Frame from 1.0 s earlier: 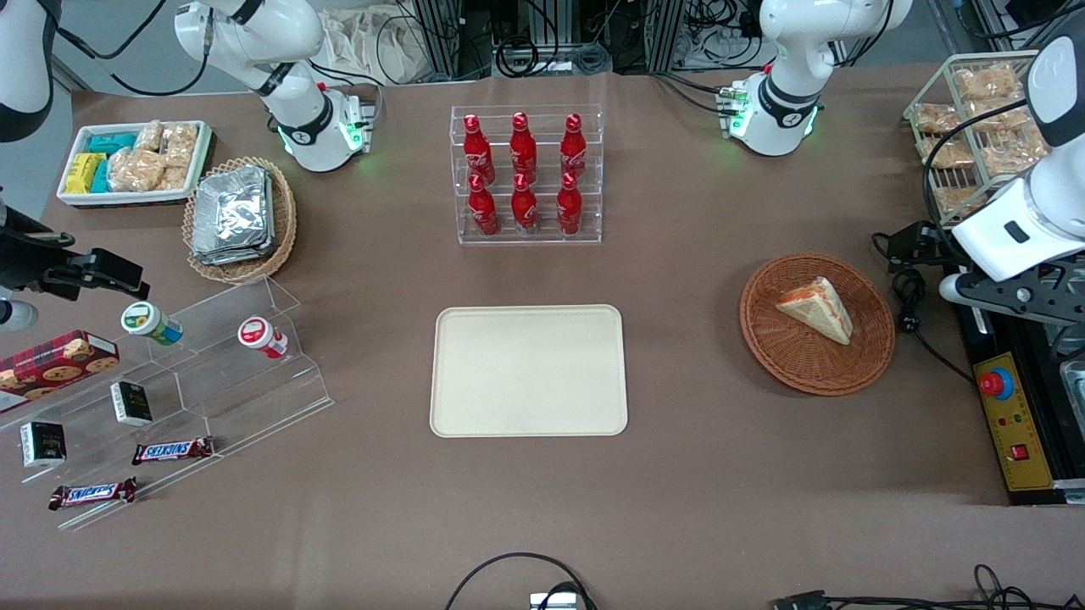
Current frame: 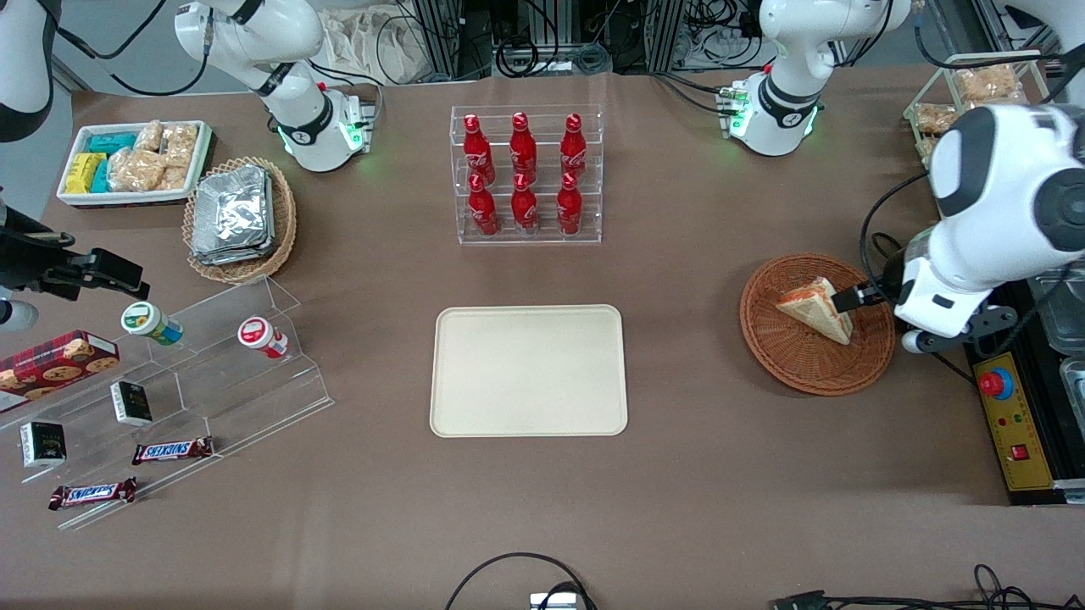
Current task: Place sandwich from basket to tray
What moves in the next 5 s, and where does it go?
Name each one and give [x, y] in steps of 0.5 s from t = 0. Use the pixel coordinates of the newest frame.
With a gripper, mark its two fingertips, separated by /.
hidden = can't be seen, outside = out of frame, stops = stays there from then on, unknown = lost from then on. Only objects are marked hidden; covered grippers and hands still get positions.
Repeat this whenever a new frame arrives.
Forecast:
gripper: [841, 305]/[894, 287] [813, 302]/[848, 272] [823, 306]/[853, 273] [815, 312]/[841, 278] [808, 310]/[827, 286] [829, 301]/[839, 289] [783, 310]/[793, 304] [637, 320]/[648, 319] [599, 343]/[608, 342] [590, 347]/[613, 346] [588, 357]/[636, 352]

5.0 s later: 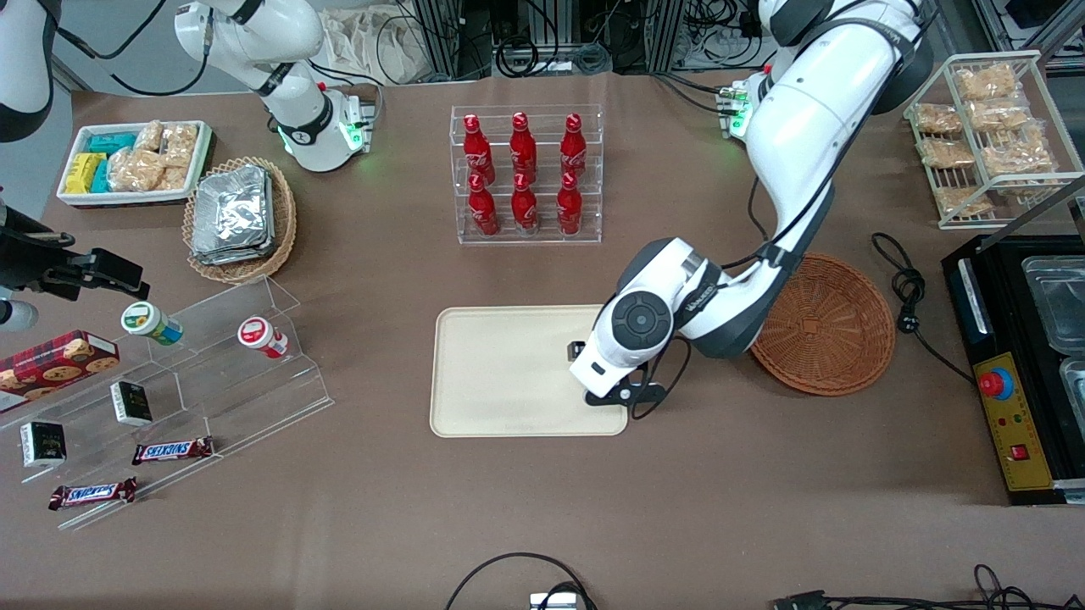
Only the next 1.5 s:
gripper: [587, 357]/[634, 353] [659, 346]/[714, 336] [716, 318]/[773, 306] [819, 287]/[881, 284]

